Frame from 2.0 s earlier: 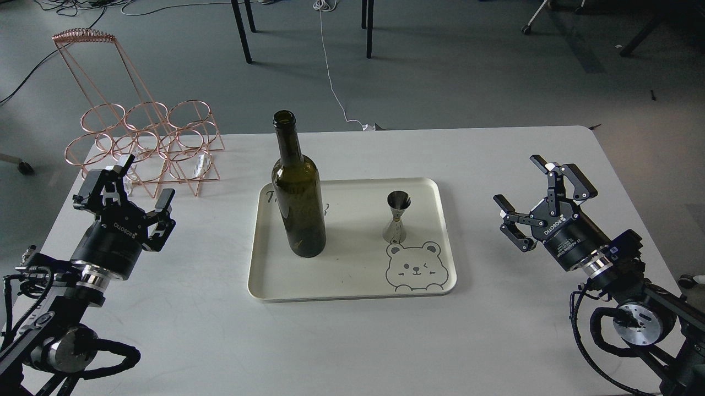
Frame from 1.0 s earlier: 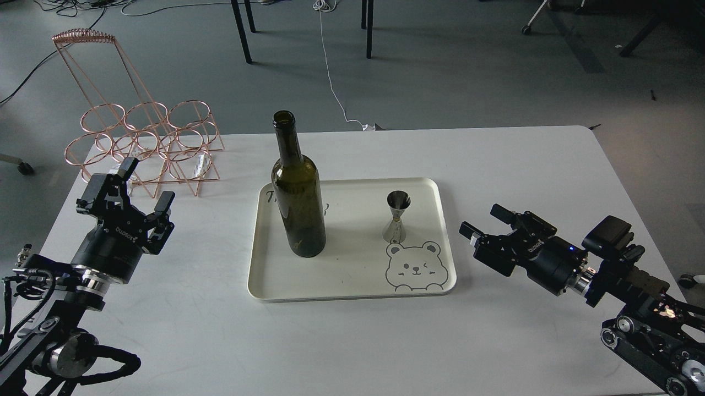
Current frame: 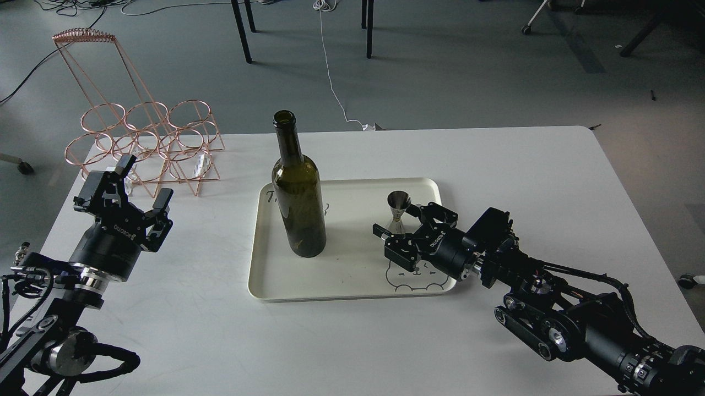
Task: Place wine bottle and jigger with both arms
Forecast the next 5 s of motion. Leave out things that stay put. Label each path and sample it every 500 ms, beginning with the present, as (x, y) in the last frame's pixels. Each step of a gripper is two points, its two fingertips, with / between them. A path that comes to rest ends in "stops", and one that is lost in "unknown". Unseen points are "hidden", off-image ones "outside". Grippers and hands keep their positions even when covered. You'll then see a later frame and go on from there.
steel jigger: (397, 217) (394, 219) (413, 187) (519, 192) (546, 208) (549, 216) stops
robot's left gripper: (125, 158)/(164, 188) (124, 158)/(163, 188) (124, 157)/(163, 188) (125, 158)/(164, 188) (125, 158)/(165, 189) (125, 158)/(164, 188) (125, 157)/(164, 188) (125, 157)/(164, 188) (120, 153)/(160, 184) (101, 134)/(139, 168) (165, 120)/(139, 116)
robot's right gripper: (374, 225)/(393, 209) (380, 215)/(386, 210) (395, 187)/(401, 182) (511, 174)/(519, 171) (535, 201)/(544, 198) (530, 211)/(563, 202) (561, 232)/(600, 216) (586, 238)/(614, 240) (562, 57)/(536, 99) (504, 100)/(468, 140) (503, 117)/(468, 156)

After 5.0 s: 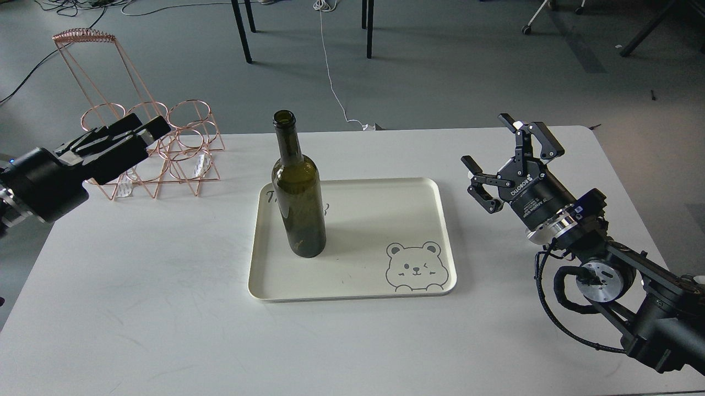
dark green wine bottle: (298, 195) (298, 195) (298, 195) (298, 195) (302, 198) (252, 146) (166, 61) (150, 72) (151, 78) (156, 84) (161, 94)
robot's left gripper: (163, 120)/(138, 118) (236, 151)/(202, 116) (284, 159)/(253, 126) (319, 154)/(294, 125) (313, 141)/(308, 136) (298, 44)/(292, 38) outside outside outside outside (155, 9)/(146, 5)

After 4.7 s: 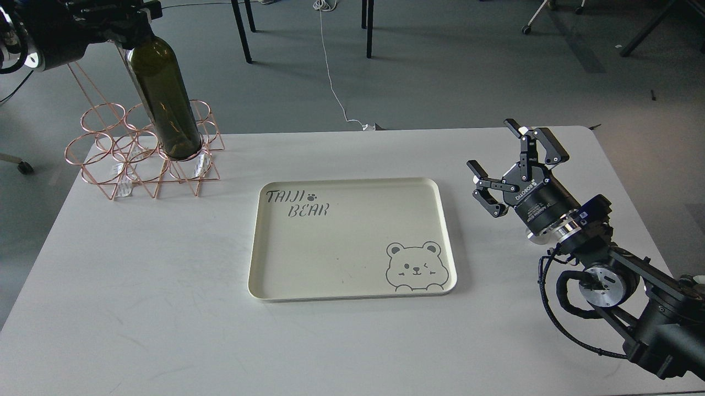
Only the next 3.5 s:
dark green wine bottle: (159, 88) (163, 100) (167, 112) (171, 123) (171, 128) stops
robot's left gripper: (154, 4)/(144, 0) (159, 19)/(149, 15) (160, 38)/(148, 34) (166, 55)/(147, 50) (172, 62)/(133, 51) outside outside (158, 46)/(200, 88)
robot's right gripper: (509, 122)/(473, 160) (509, 124)/(474, 162) (509, 126)/(474, 164) (507, 128)/(473, 165) (509, 127)/(474, 164) (511, 123)/(475, 160) (514, 110)/(474, 145) (510, 113)/(471, 147)

